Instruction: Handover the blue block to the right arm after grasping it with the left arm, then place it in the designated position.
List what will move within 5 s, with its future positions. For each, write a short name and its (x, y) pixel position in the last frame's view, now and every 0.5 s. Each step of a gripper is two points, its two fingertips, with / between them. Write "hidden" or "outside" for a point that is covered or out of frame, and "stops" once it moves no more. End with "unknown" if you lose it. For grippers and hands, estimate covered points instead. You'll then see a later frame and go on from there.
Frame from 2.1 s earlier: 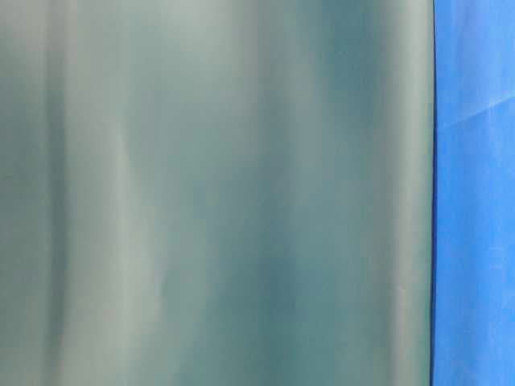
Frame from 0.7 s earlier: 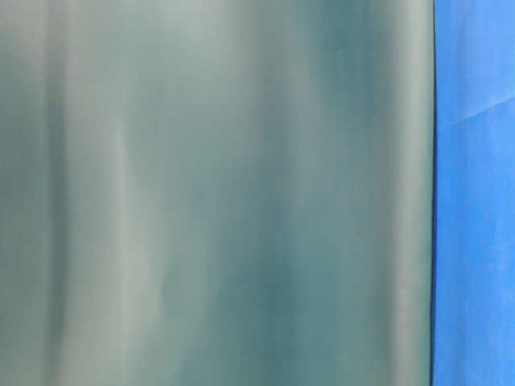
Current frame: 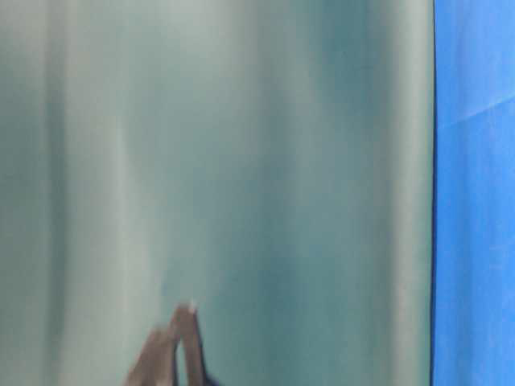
robot's left gripper: (171, 315)/(142, 351) (166, 155)/(137, 147) (198, 125)/(176, 108) (318, 123)/(325, 99) (338, 153)/(355, 137) (338, 153)/(356, 137) (338, 153)/(356, 137) (347, 153)/(367, 136) (417, 147)/(458, 130) outside outside

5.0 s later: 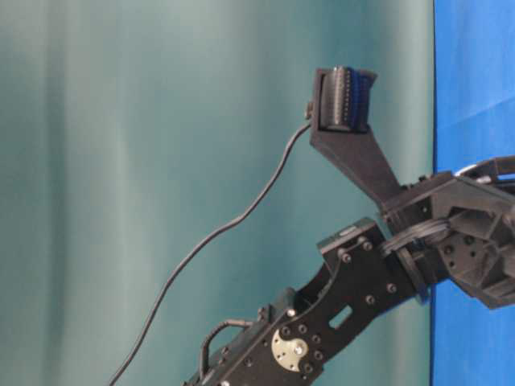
blue block: hidden hidden hidden hidden (260, 197) (255, 199) (255, 199) (255, 198) (236, 202) (199, 218) (158, 242)
robot's left gripper: outside outside outside (382, 175)/(397, 168) (282, 186)/(283, 181) (266, 189)/(264, 184) (266, 189)/(264, 184) (265, 188)/(263, 183) (248, 185)/(243, 180) (185, 212)/(169, 214) (148, 233)/(126, 239)

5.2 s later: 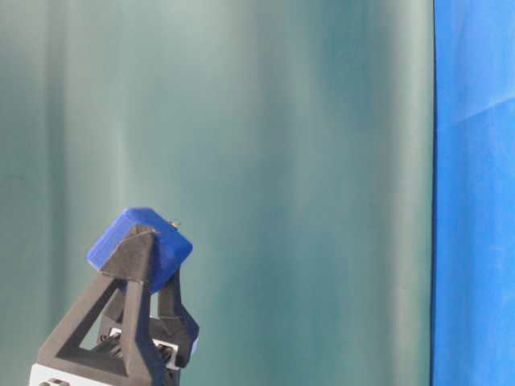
robot's right gripper: outside outside outside outside outside outside outside outside outside (158, 100)/(45, 125) (147, 220)/(37, 236)

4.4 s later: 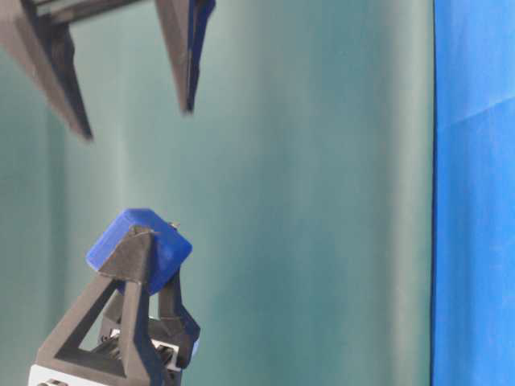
blue block: (139, 253) (137, 253) (135, 253) (136, 254) (137, 255) (136, 234) (129, 185) (116, 121) (122, 98) (131, 73) (138, 50)
robot's left gripper: (146, 233)/(123, 240) (147, 233)/(123, 240) (144, 234)/(121, 241) (147, 235)/(123, 242) (149, 233)/(104, 244) stops
robot's right gripper: (157, 76)/(44, 102) (150, 209)/(39, 226) (131, 227)/(70, 237) (131, 228)/(73, 237) (133, 228)/(76, 237) (133, 228)/(76, 237) (127, 154)/(70, 166) (115, 80)/(63, 93) (110, 75)/(85, 93) (78, 27)/(102, 47) (97, 24)/(121, 40)

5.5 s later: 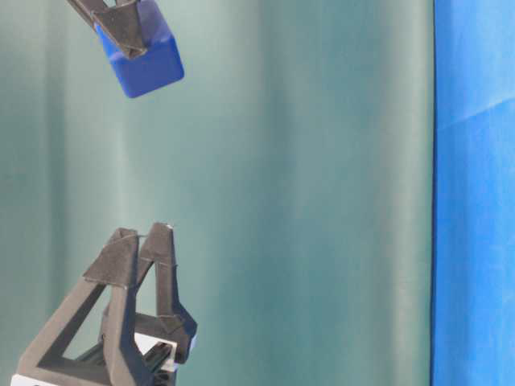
blue block: (139, 48) (146, 45) (162, 39) (180, 31) (206, 16) (232, 4) (295, 30) (415, 91) hidden hidden hidden
robot's right gripper: (99, 24)/(123, 40) (108, 24)/(131, 39) (110, 25)/(133, 39) (161, 7)/(176, 21) outside outside/(219, 3) (268, 21)/(269, 35) (396, 115)/(385, 122) (513, 202)/(491, 202) outside outside

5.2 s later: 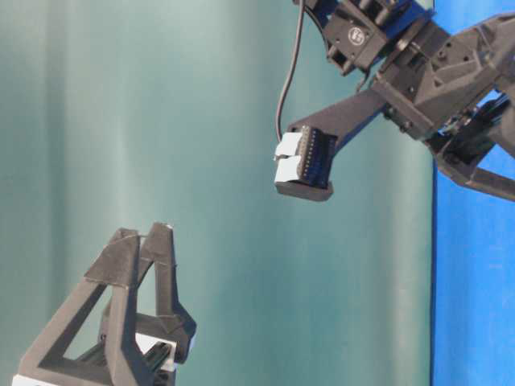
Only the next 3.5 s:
robot's right gripper: outside (450, 224)/(427, 210) (257, 112)/(274, 117) (151, 23)/(190, 49) (112, 26)/(157, 59) (105, 27)/(151, 63) stops

